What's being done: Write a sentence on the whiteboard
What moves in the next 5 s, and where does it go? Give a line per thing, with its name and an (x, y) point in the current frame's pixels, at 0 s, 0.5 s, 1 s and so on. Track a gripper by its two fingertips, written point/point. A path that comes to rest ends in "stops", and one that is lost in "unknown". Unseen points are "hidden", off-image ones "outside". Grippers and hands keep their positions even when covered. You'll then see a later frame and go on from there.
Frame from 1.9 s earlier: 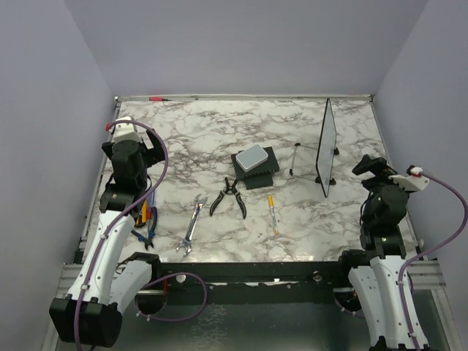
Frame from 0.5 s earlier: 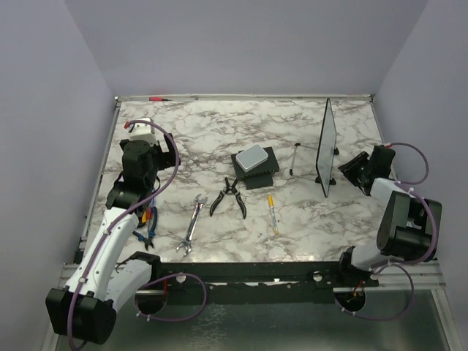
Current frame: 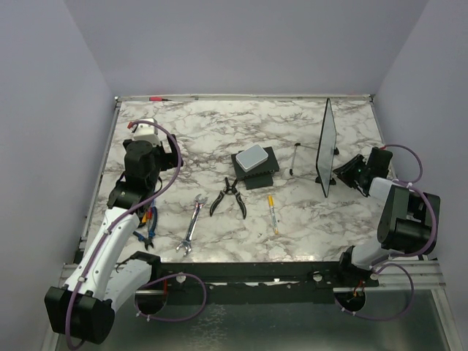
small black-framed whiteboard: (326, 148) (323, 149) (319, 154) (318, 155) (318, 155) (314, 158) (307, 163) stops
robot's left gripper: (149, 150)/(177, 147) (151, 150)/(179, 147) (152, 150)/(179, 147) (152, 150)/(179, 148) (153, 150)/(181, 148) (155, 150)/(183, 149) (158, 150)/(186, 150) (182, 152)/(207, 158) (185, 149)/(210, 156) (182, 152)/(207, 159) (182, 153)/(207, 159)
robot's right gripper: (334, 171)/(338, 175) (328, 180)/(331, 183) (318, 184)/(322, 188) (338, 168)/(345, 174) (343, 159)/(348, 163) (335, 165)/(338, 167) (327, 178)/(329, 180) (336, 172)/(343, 179) (286, 199)/(292, 200) (270, 227)/(276, 227) (271, 226)/(276, 226)

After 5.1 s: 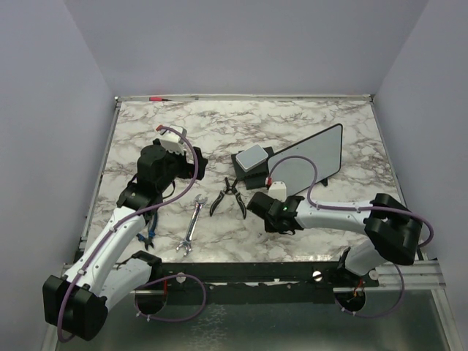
white marker pen: hidden (267, 220) (246, 210) (238, 201) (237, 199) (237, 198) (236, 198) (243, 209) (252, 204) (260, 192) (270, 183)
yellow marker cap: hidden (261, 203) (237, 191) (229, 182) (229, 179) (229, 179) (229, 179) (222, 169) hidden hidden hidden
robot's left gripper: (182, 153)/(207, 159) (195, 156)/(217, 165) (222, 161)/(236, 174) (227, 165)/(235, 172) (232, 170)/(233, 171) (233, 170)/(234, 170) (233, 168)/(233, 169) (224, 160)/(225, 160) (217, 154)/(217, 154) (223, 186)/(223, 187) (232, 223)/(233, 223)
robot's right gripper: (270, 226)/(273, 226) (268, 231)/(268, 231) (245, 218)/(245, 218) (237, 204)/(237, 203) (234, 203)/(237, 200) (229, 201)/(237, 196) (231, 197)/(232, 197) (240, 217)/(240, 217) (250, 224)/(250, 223) (257, 201)/(258, 200) (268, 191)/(268, 191)

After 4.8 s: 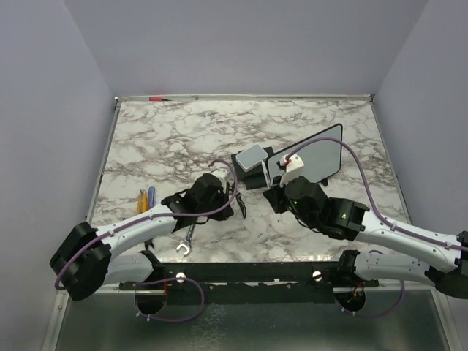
white marker pen: (268, 181) (271, 184) (267, 200) (262, 219) (269, 233) hidden hidden hidden hidden hidden (271, 211)
robot's left gripper: (231, 212)/(232, 212) (228, 221)/(238, 224) (207, 183)/(230, 190) (230, 189)/(242, 209) (246, 221)/(248, 244) (254, 238)/(252, 259) (257, 248)/(257, 249) (254, 245)/(254, 246) (254, 235)/(254, 235) (255, 236)/(255, 236) (251, 222)/(257, 242)
robot's right gripper: (266, 192)/(267, 191) (269, 194)/(269, 193) (269, 209)/(269, 208) (264, 230)/(264, 230) (265, 252)/(265, 252) (266, 256)/(266, 256) (265, 254)/(269, 251) (263, 245)/(269, 239) (258, 237)/(262, 234) (258, 235)/(260, 234) (263, 229)/(263, 229)

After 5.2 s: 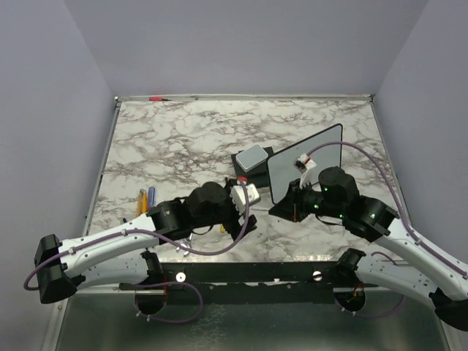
white marker pen: (271, 211) (289, 191) (308, 171) (322, 155) (319, 157) (316, 164) (314, 168) (308, 179) (304, 182) (300, 176) (299, 172)
robot's left gripper: (245, 203)/(257, 227) (249, 163)/(267, 182) (253, 157)/(270, 169) (266, 156)/(274, 162) (269, 159)/(273, 162) (273, 162)/(274, 163) stops
robot's right gripper: (271, 210)/(271, 210) (291, 157)/(292, 157) (324, 134)/(324, 134) (320, 154)/(321, 154) (317, 157)/(318, 157) (314, 163)/(314, 163) (313, 164)/(314, 164) (308, 175)/(308, 175) (302, 183)/(303, 183) (299, 176)/(300, 175) (296, 171)/(297, 171)

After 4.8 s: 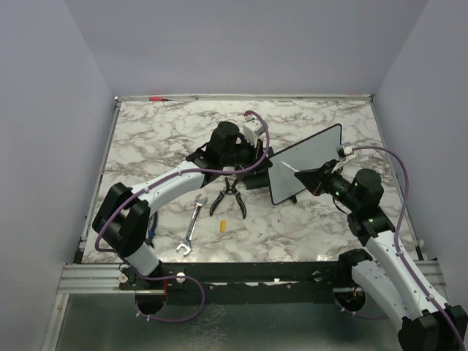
white marker pen: (299, 173) (298, 172) (297, 172) (295, 174) (294, 176) (297, 176) (297, 176) (296, 179) (296, 182) (300, 181) (303, 178)
robot's right gripper: (297, 172)/(298, 172) (295, 171)/(296, 170) (294, 170)/(295, 170) (293, 173)/(293, 172) (293, 175)/(294, 175) (296, 176)/(297, 175) (295, 176)/(296, 176) (294, 180)/(295, 180) (294, 182)/(294, 181) (294, 184)/(295, 183) (301, 177)/(302, 177)

